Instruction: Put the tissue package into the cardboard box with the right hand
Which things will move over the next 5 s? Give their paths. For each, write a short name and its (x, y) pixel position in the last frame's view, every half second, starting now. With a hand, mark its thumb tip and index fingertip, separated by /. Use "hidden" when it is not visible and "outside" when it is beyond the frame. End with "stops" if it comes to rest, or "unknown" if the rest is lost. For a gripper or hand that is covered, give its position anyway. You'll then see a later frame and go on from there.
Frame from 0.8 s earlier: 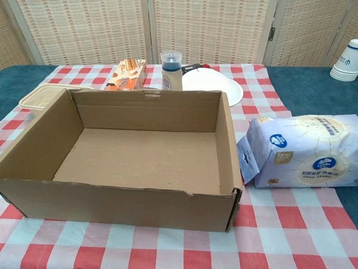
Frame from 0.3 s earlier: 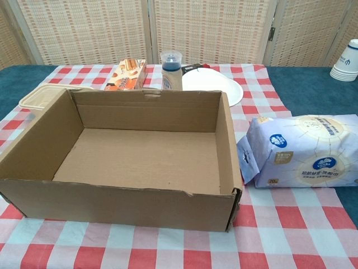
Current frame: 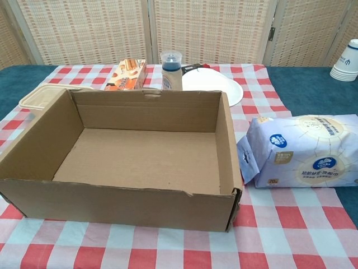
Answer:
lavender tissue package: (309, 151) (309, 151) (309, 151) (309, 151) (309, 151) (309, 151) (308, 151) (321, 137) (344, 32) (224, 71) (129, 105)
five-fingered robot hand: outside outside (357, 142)/(321, 85) (346, 155)/(303, 96) (331, 169)/(285, 111) (323, 172)/(280, 117) (317, 170)/(289, 119) (332, 155)/(302, 101) outside outside (137, 123)/(107, 59)

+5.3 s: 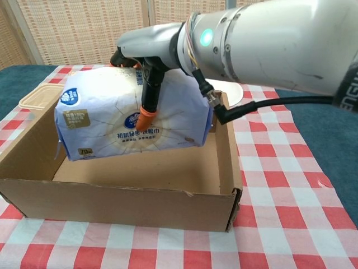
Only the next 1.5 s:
lavender tissue package: (133, 112) (154, 152) stops
five-fingered robot hand: (139, 129)/(112, 68) (143, 122)/(106, 58) (277, 57)/(249, 0) outside

